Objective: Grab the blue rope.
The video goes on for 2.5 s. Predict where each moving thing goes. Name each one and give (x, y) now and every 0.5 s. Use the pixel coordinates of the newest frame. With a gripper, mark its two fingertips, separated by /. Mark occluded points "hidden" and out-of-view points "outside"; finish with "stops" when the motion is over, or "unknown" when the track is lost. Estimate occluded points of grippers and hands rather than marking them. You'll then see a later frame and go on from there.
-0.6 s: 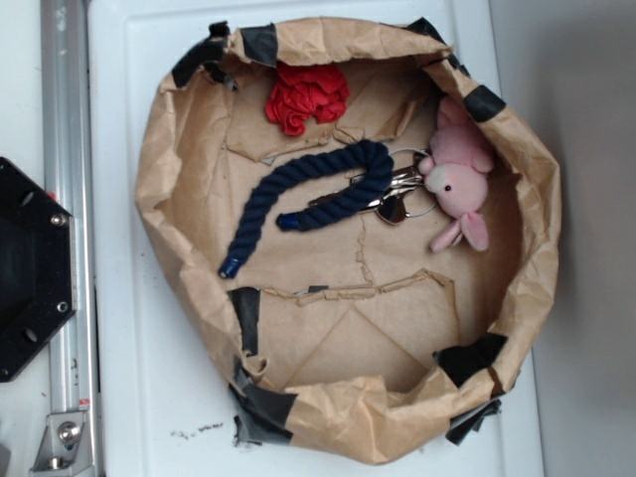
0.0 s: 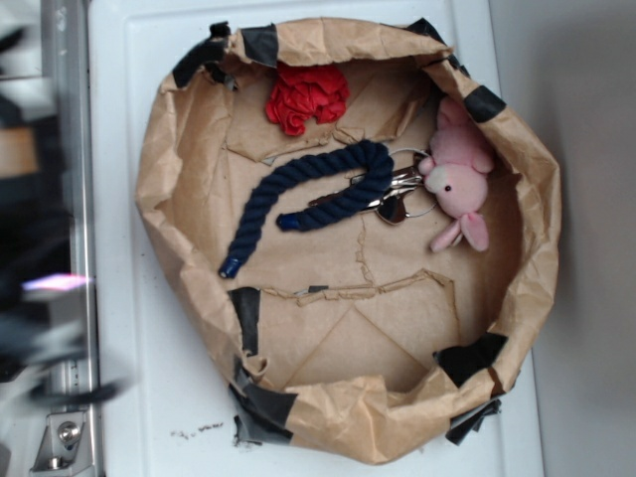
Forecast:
dark blue rope: (309, 193) (309, 193) (309, 193) (298, 178) (304, 183) hidden
black robot gripper: outside (298, 114)/(296, 194) (328, 134)/(322, 209) (320, 137)/(316, 172) (329, 152)/(327, 180) (358, 219)/(356, 246)

